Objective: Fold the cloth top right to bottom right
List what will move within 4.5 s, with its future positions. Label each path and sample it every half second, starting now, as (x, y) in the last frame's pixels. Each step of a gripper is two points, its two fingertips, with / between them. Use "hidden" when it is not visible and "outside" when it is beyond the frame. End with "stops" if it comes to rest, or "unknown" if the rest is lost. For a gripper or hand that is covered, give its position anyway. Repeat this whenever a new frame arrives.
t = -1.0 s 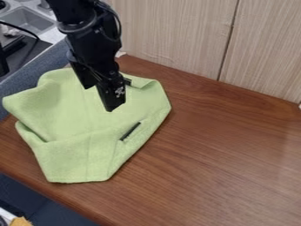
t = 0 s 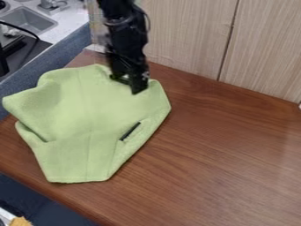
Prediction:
light green cloth: (87, 120) (87, 120) (87, 120) (87, 120) (87, 121) (87, 122) (85, 124) (83, 128) (79, 135) (77, 140)
black robot gripper: (115, 78)/(136, 93) (133, 78)/(149, 91) (141, 78)/(155, 91) (145, 83)/(152, 88) (146, 88)/(150, 90) (145, 83)/(149, 85) (123, 87)/(127, 89) (98, 101)/(102, 103) (83, 139)/(87, 141) (76, 157)/(80, 158)

